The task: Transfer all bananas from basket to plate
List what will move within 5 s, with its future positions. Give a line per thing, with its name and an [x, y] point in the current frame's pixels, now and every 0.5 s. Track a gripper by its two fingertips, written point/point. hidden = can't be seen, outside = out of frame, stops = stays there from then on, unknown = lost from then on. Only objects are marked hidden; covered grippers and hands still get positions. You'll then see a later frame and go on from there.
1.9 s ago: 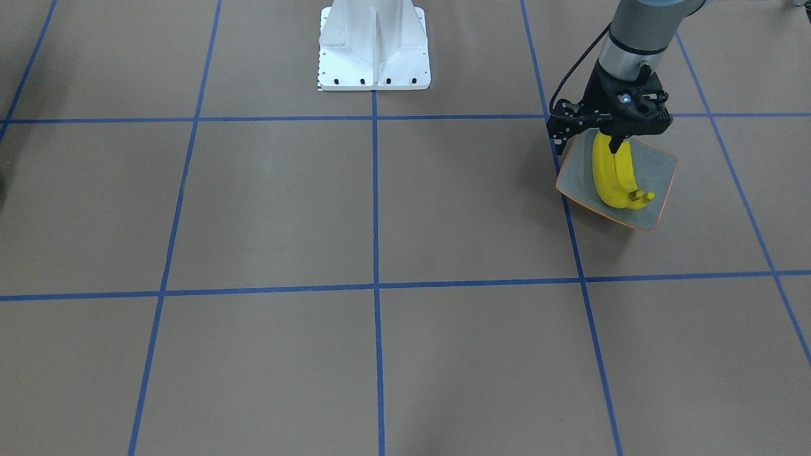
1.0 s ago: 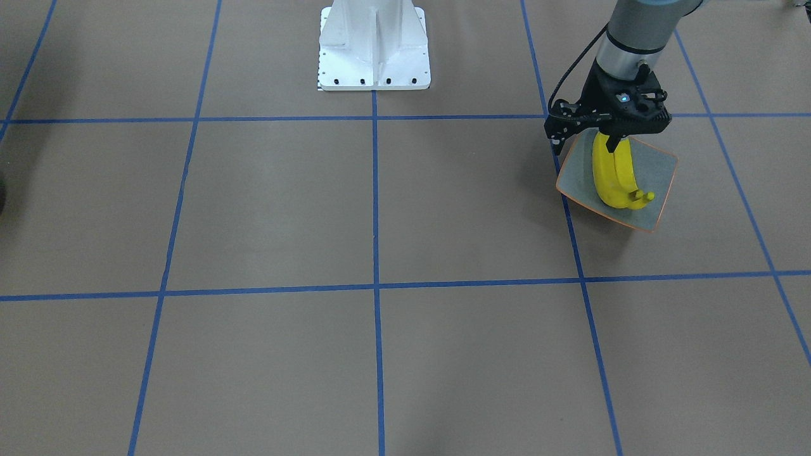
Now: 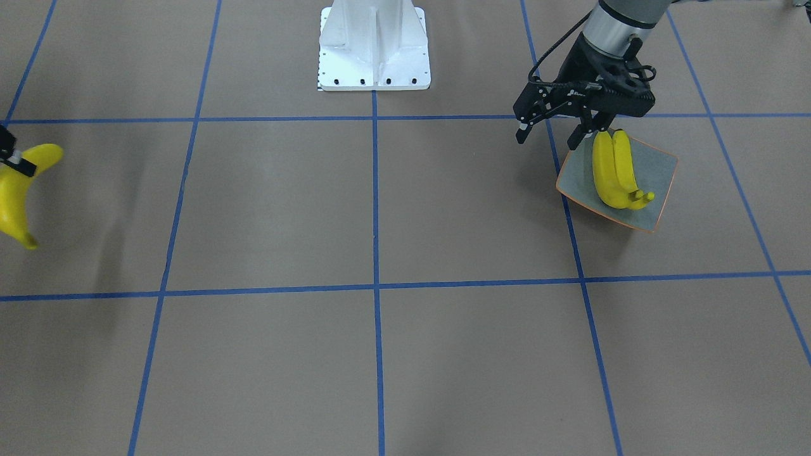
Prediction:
yellow banana: [16, 193] [186, 190] [278, 177] [322, 159] [346, 147] [361, 137] [374, 129] [381, 125] [396, 127] [431, 140] [467, 153]
robot's left gripper: [567, 148]/[519, 141] [531, 157]/[482, 147] [475, 153]/[429, 130] [436, 138]/[395, 105] [413, 120]/[375, 83] [403, 113]/[367, 75] [399, 112]/[363, 74] [396, 112]/[363, 79] [383, 105]/[368, 90] [394, 117]/[379, 104] [452, 138]/[434, 130]
robot's right gripper: [38, 172]/[20, 183] [212, 177]/[196, 185] [311, 154]/[295, 163] [344, 137]/[328, 147] [364, 122]/[348, 133] [376, 113]/[360, 125] [388, 103]/[372, 117] [396, 97]/[380, 111] [400, 95]/[382, 111] [386, 79]/[352, 112] [362, 104]/[328, 132]

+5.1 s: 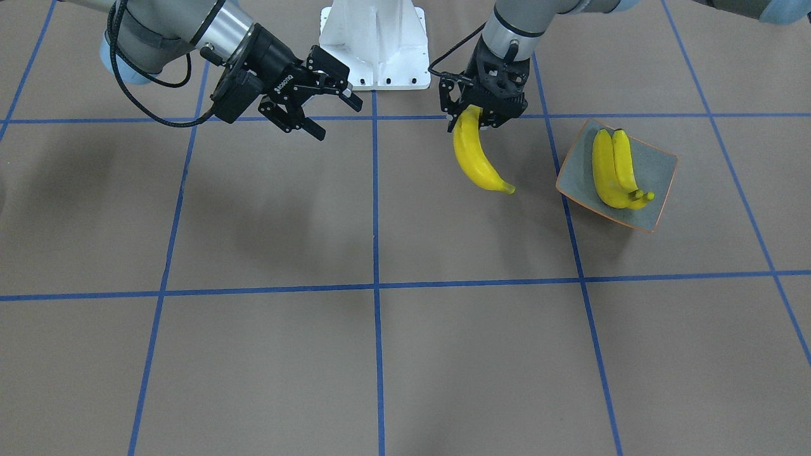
yellow banana: [474, 156] [540, 159] [574, 163] [589, 169] [600, 171] [606, 172] [601, 173] [597, 175] stops
robot's left gripper: [470, 136]/[451, 130] [546, 136]/[526, 135] [583, 130]/[564, 132] [599, 140]/[581, 142] [612, 146]/[594, 148] [619, 148]/[602, 150] [616, 147]/[599, 148] [612, 145]/[595, 145] [616, 139]/[575, 141] [593, 132]/[548, 132] [565, 132]/[518, 131]
robot's right gripper: [359, 108]/[325, 135] [355, 119]/[322, 143] [359, 120]/[326, 144] [361, 121]/[327, 144] [363, 121]/[330, 144] [365, 120]/[331, 142] [365, 119]/[332, 142] [366, 119]/[333, 142] [366, 119]/[333, 142] [343, 126]/[311, 147] [254, 159]/[220, 175]

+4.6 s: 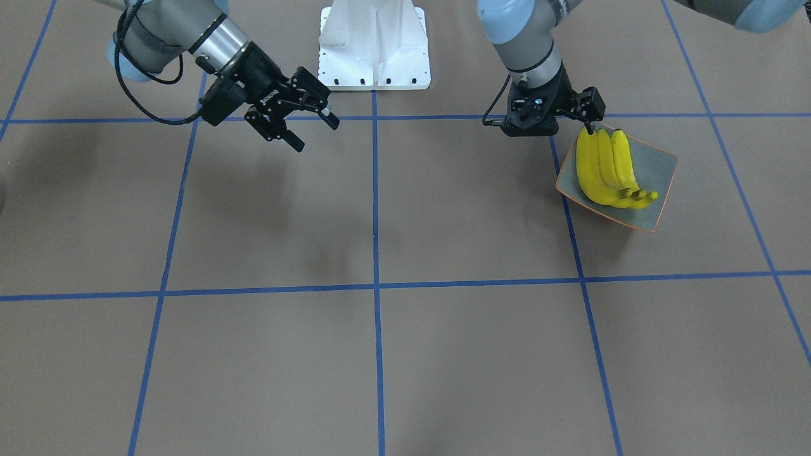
robot's left gripper: [590, 131]/[544, 132] [564, 132]/[517, 131] [558, 133]/[511, 132] [554, 136]/[507, 135] [549, 139]/[502, 139] [544, 147]/[498, 147] [544, 147]/[498, 148] [542, 148]/[496, 148] stops
robot's right gripper: [336, 128]/[304, 149] [245, 163]/[210, 178] [109, 192]/[65, 206] outside outside outside outside outside outside outside outside

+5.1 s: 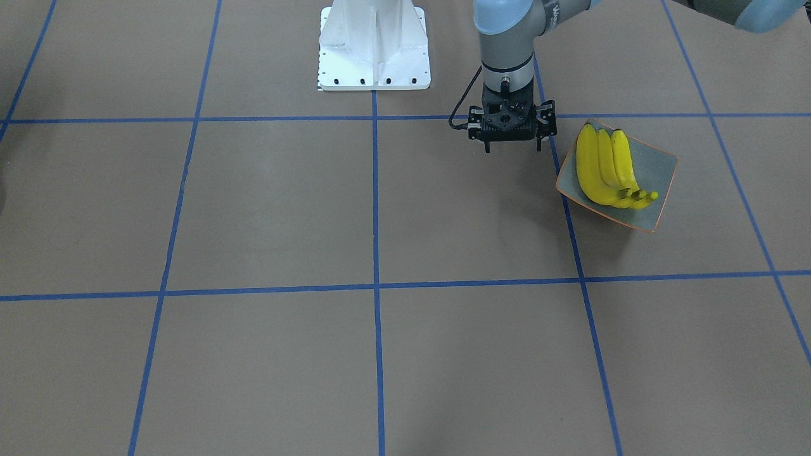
bright yellow banana: hidden hidden [18, 208] [125, 214] [250, 216] [311, 178] [340, 155] [358, 140] [368, 129] [372, 125] [375, 123]
robot's left gripper: [537, 148]/[491, 149] [534, 147]/[487, 148] [521, 156]/[473, 154] [491, 164]/[443, 156] [453, 172]/[407, 154] [413, 153]/[372, 126] [401, 135]/[362, 105] [396, 128]/[358, 100] [392, 128]/[354, 100] [389, 129]/[352, 103] [374, 124]/[359, 113]
robot's right gripper: outside outside outside [124, 258]/[106, 265] [254, 241]/[237, 250] [318, 202]/[302, 213] [349, 173]/[334, 186] [361, 158]/[346, 173] [375, 146]/[361, 161] [382, 135]/[368, 151] [385, 132]/[369, 151]

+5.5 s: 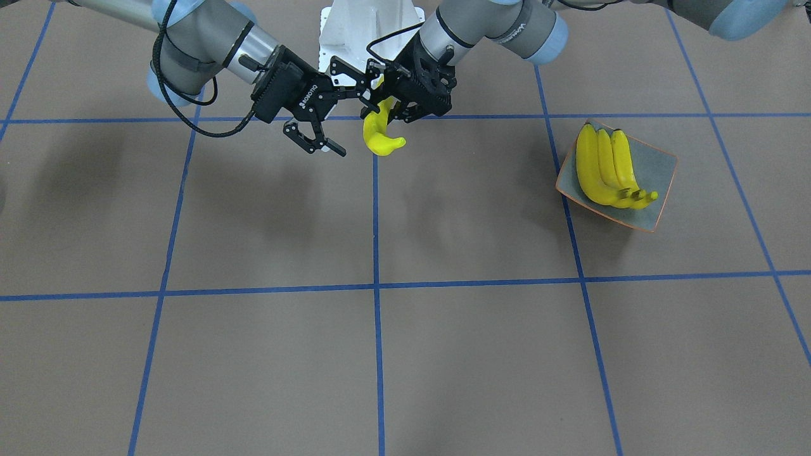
bright yellow banana: [378, 124] [450, 136] [569, 150] [663, 162] [663, 164] [664, 167] [662, 169] [655, 168] [648, 167] [643, 165] [640, 163]
robot's left gripper: [380, 126]/[364, 116] [447, 136]/[429, 131] [566, 149]/[548, 148] [669, 162]/[650, 162] [681, 172]/[662, 173] [672, 169]/[655, 171] [660, 162]/[643, 164] [655, 158]/[638, 159] [651, 158]/[635, 158] [659, 159]/[630, 160] [655, 149]/[613, 148]
robot's right gripper: [377, 113]/[346, 152] [334, 135]/[302, 169] [281, 167]/[245, 193] [249, 183]/[211, 207] [245, 186]/[207, 209] [244, 189]/[206, 211] [244, 191]/[205, 213] [243, 192]/[205, 214] [242, 193]/[204, 214] [243, 193]/[204, 214] [229, 193]/[190, 213]

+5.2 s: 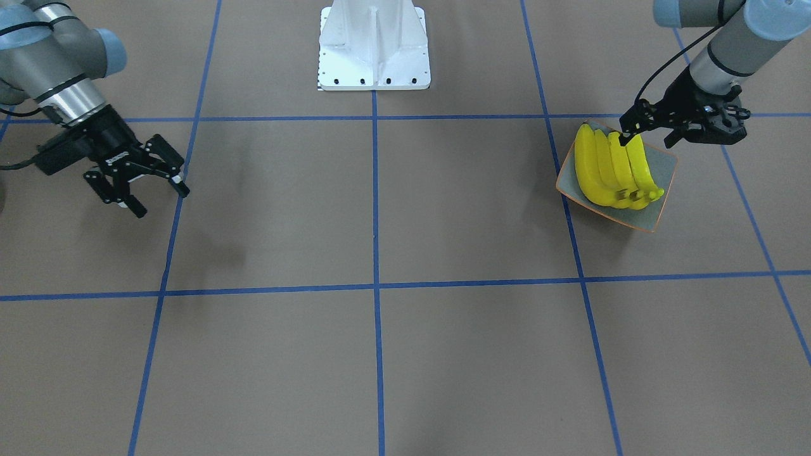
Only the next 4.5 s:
robot's left gripper: [663, 146]/[621, 143] [718, 157]/[670, 150] [772, 172]/[719, 165] [786, 174]/[734, 171] [800, 174]/[753, 174] [805, 169]/[758, 166] [808, 168]/[761, 164] outside/[780, 167] stops
robot's right gripper: [186, 196]/[147, 215] [76, 211]/[27, 226] outside outside outside outside outside outside outside outside

